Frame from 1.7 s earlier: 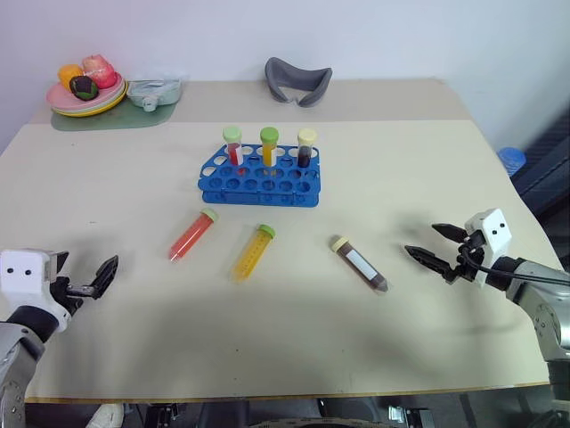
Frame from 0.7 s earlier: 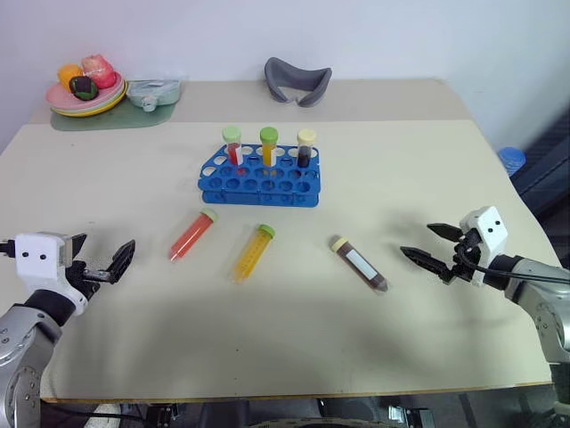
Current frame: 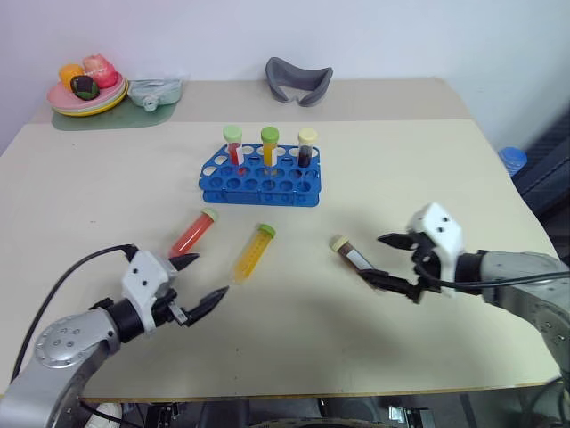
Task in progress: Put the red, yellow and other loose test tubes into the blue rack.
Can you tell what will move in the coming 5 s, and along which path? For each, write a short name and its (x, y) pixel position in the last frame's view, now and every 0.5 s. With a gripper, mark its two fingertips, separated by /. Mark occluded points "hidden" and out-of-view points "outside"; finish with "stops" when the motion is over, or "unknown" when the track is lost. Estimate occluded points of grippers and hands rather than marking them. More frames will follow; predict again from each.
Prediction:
dark brown test tube with cream cap: (360, 264) (360, 264) (360, 264) (360, 264) (360, 263) (358, 261) (336, 219) (303, 155) (301, 154) (302, 155) (302, 166)
left gripper: (199, 255)/(229, 286) (226, 256)/(252, 293) (248, 257)/(271, 300) (255, 265)/(276, 310) (259, 269)/(279, 315) (258, 269)/(278, 315) (248, 253)/(273, 292) (232, 218)/(266, 247) (227, 208)/(264, 233) (228, 215)/(264, 241) (227, 215)/(263, 241)
right gripper: (377, 238)/(356, 272) (361, 239)/(345, 268) (349, 239)/(335, 265) (350, 238)/(336, 267) (354, 243)/(340, 265) (354, 248)/(342, 261) (338, 205)/(322, 214) (313, 138)/(289, 143) (310, 136)/(288, 140) (311, 137)/(289, 142) (322, 123)/(287, 135)

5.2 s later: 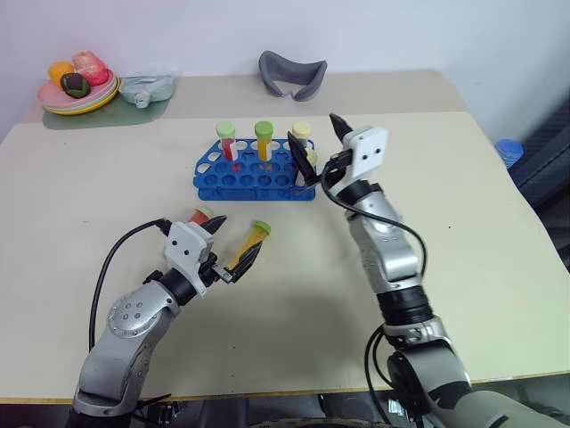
dark brown test tube with cream cap: (304, 173) (301, 173) (308, 173) (309, 173) (309, 173) (309, 173) (309, 173) (312, 173) stops
yellow test tube with green cap: (250, 251) (250, 251) (254, 249) (253, 248) (243, 241) (239, 239) (237, 237) (228, 184) (247, 148) (267, 149) (275, 156)
red test tube with pale green cap: (189, 234) hidden hidden (193, 233) (193, 233) (193, 233) (193, 233) (197, 231) stops
left gripper: (227, 216)/(263, 242) (224, 195)/(264, 216) (233, 224)/(268, 243) (237, 240)/(267, 256) (235, 231)/(255, 244) (234, 230)/(252, 240) (234, 227)/(249, 235) (224, 176)/(243, 186) (240, 137)/(260, 141) (260, 135)/(280, 139) (269, 142)/(288, 146)
right gripper: (330, 113)/(288, 131) (329, 173)/(309, 218) (322, 210)/(312, 261) (318, 235)/(315, 289) (317, 239)/(314, 292) (319, 240)/(314, 292) (319, 241)/(314, 293) (322, 227)/(311, 277) (327, 209)/(305, 247) (330, 213)/(308, 247) (333, 210)/(309, 244)

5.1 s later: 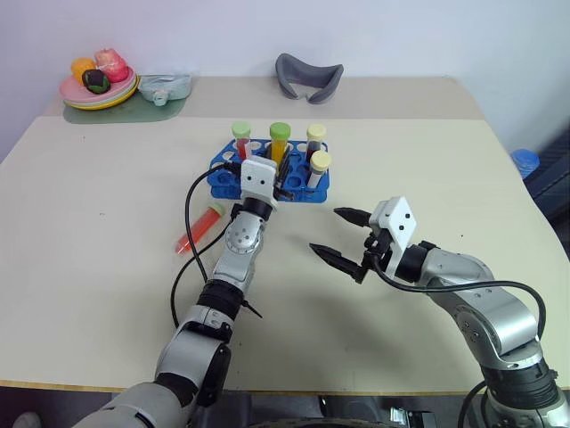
yellow test tube with green cap: (277, 157) (280, 156) (276, 164) (274, 169) (272, 169) (269, 169) (268, 169) (268, 169) (268, 169) (277, 169) (277, 169)
red test tube with pale green cap: (199, 229) (199, 229) (199, 229) (200, 230) (201, 233) (202, 235) (201, 236) (196, 233) (196, 211) (206, 120) (229, 150)
left gripper: (271, 144)/(289, 147) (273, 141)/(292, 144) (234, 125)/(270, 134) (204, 128)/(248, 143) (195, 164)/(235, 181) (186, 200)/(222, 218) (183, 222)/(214, 239) (191, 219)/(210, 230) (189, 198)/(209, 209) (192, 105)/(218, 108) (219, 135)/(240, 139)
right gripper: (333, 210)/(309, 243) (334, 206)/(308, 240) (332, 203)/(306, 237) (329, 202)/(306, 239) (324, 212)/(306, 254) (319, 223)/(306, 270) (316, 229)/(307, 279) (317, 230)/(307, 280) (315, 233)/(306, 283) (315, 215)/(299, 259) (320, 210)/(301, 254)

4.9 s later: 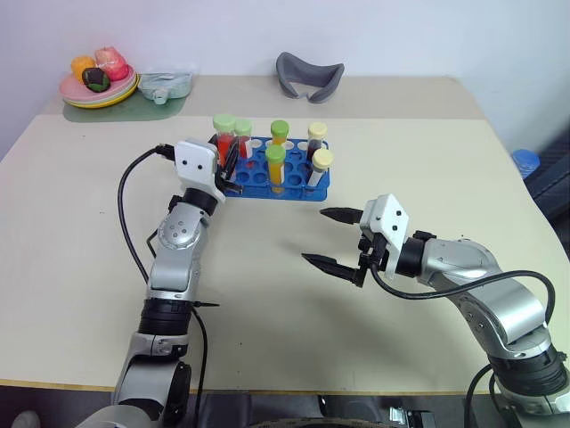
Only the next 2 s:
red test tube with pale green cap: (226, 149) (239, 152) (239, 159) (240, 165) (240, 169)
left gripper: (216, 134)/(238, 138) (230, 139)/(250, 142) (186, 165)/(214, 172) (142, 191)/(178, 203) (121, 210)/(160, 226)
right gripper: (320, 210)/(301, 254) (320, 210)/(301, 251) (357, 212)/(336, 249) (394, 214)/(370, 247) (421, 213)/(395, 243)

